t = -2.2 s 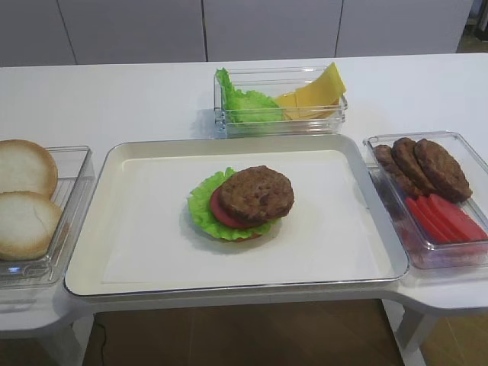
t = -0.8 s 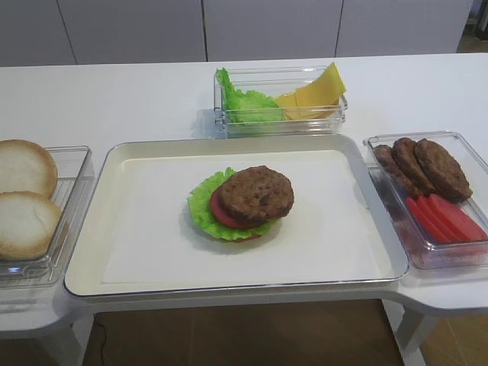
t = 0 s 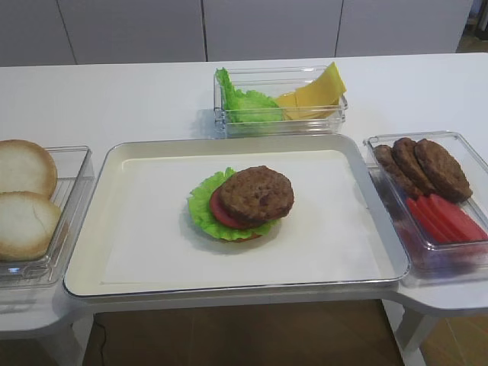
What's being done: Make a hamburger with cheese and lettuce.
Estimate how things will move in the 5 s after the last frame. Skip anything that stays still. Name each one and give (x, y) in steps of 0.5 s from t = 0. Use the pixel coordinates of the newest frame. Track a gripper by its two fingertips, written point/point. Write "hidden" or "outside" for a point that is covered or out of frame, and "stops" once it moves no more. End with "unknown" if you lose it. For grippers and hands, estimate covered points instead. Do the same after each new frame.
yellow cheese slice: (320, 91) (320, 91) (320, 91) (320, 91) (320, 91) (320, 91) (321, 90) (327, 80) (341, 58) (371, 40) (362, 59)
black robot gripper: outside (466, 94)/(486, 101) (376, 37)/(407, 47) (338, 53)/(362, 63) (326, 68)/(345, 76) (326, 72)/(339, 77) (327, 71)/(334, 73) (329, 58)/(334, 60) (338, 32)/(342, 34) (366, 8)/(371, 9) (355, 23)/(360, 24)

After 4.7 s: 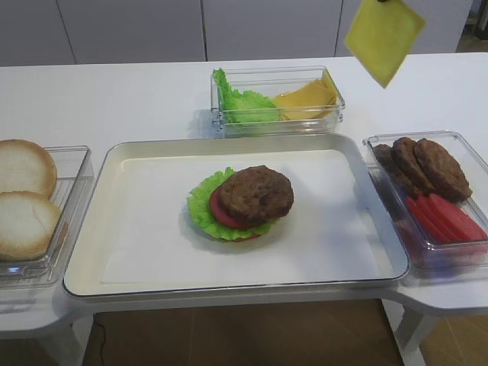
yellow cheese slice: (384, 36) (349, 72) (313, 109) (284, 137) (261, 156) (239, 175) (236, 184) (245, 187) (246, 189) stops
black robot gripper: (380, 1)/(385, 1) (340, 36)/(346, 37) (301, 71)/(307, 74) (271, 100)/(277, 104) (252, 121)/(258, 126) (234, 143)/(239, 147) (233, 152)/(238, 156) (242, 154)/(247, 157) (246, 157)/(251, 160) (248, 159)/(254, 162) (250, 161)/(259, 163)

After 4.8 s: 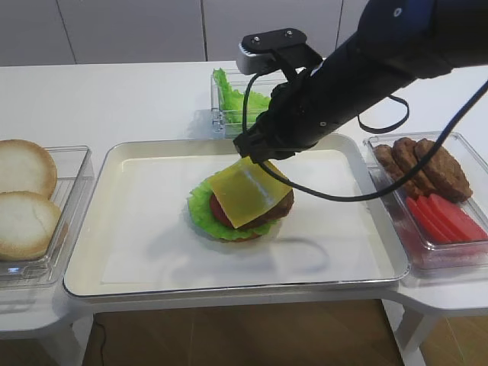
black robot gripper: (250, 159)/(255, 162) (249, 163)/(263, 164) (248, 166)/(271, 165) (300, 158)/(327, 155) (368, 147)/(398, 142) outside outside outside outside outside outside

